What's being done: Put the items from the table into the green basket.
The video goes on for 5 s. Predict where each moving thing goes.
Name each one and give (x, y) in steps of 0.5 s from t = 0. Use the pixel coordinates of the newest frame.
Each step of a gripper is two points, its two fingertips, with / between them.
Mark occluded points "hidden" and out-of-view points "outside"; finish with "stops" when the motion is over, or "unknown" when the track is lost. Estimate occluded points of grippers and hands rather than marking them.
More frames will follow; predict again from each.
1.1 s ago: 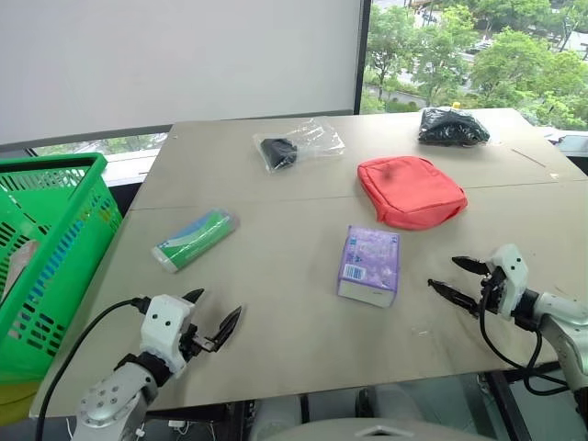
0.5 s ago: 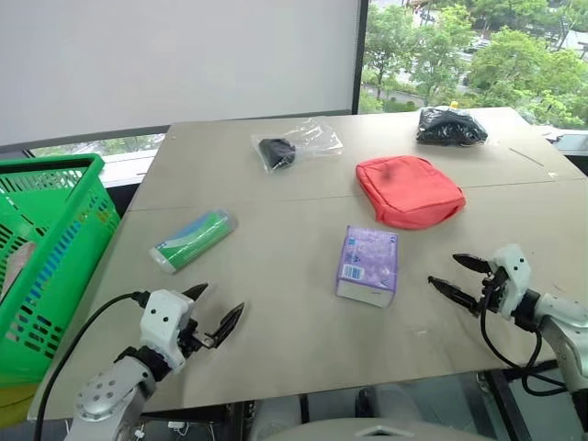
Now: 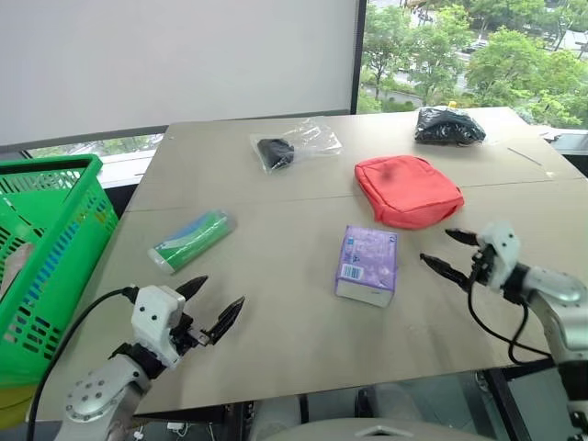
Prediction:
red fabric pouch: (410, 191) (411, 190) (437, 187) (524, 189) (524, 193) (527, 196) (527, 196) (527, 196) (530, 200) (525, 198) (521, 197)
left gripper: (208, 276)/(244, 297) (232, 235)/(267, 266) (236, 232)/(273, 262) (248, 209)/(284, 241) (202, 216)/(237, 237) (181, 236)/(208, 248) (182, 231)/(203, 237) outside outside outside (253, 250)/(281, 281)
right gripper: (420, 255)/(445, 231) (390, 224)/(410, 199) (415, 205)/(425, 193) (462, 186)/(477, 173) (379, 210)/(404, 185) (342, 243)/(356, 210) (334, 246)/(347, 211) (305, 209)/(319, 168) (322, 226)/(339, 195) (346, 250)/(367, 231) (367, 273)/(390, 263)

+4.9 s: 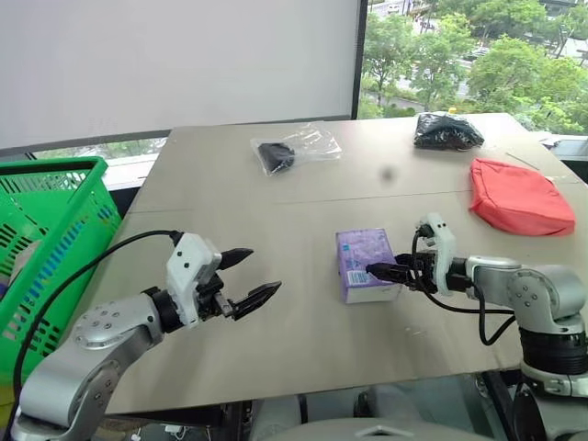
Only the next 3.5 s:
red fabric pouch: (521, 197) (519, 196) (516, 195) (513, 194) (512, 194) (523, 199) (532, 204) (535, 206)
purple tissue pack: (368, 266) (349, 253) (323, 237) (306, 221) (226, 183) (2, 165) hidden (18, 241)
left gripper: (254, 251)/(282, 282) (268, 243)/(291, 261) (287, 233)/(304, 236) (288, 223)/(298, 221) (262, 194)/(272, 190) outside (40, 188)/(94, 179) (134, 208)/(187, 209)
right gripper: (366, 268)/(390, 259) (354, 257)/(372, 248) (339, 238)/(350, 230) (327, 227)/(337, 216) (317, 232)/(331, 209) (307, 229)/(319, 198) (319, 232)/(333, 202) (346, 239)/(361, 215)

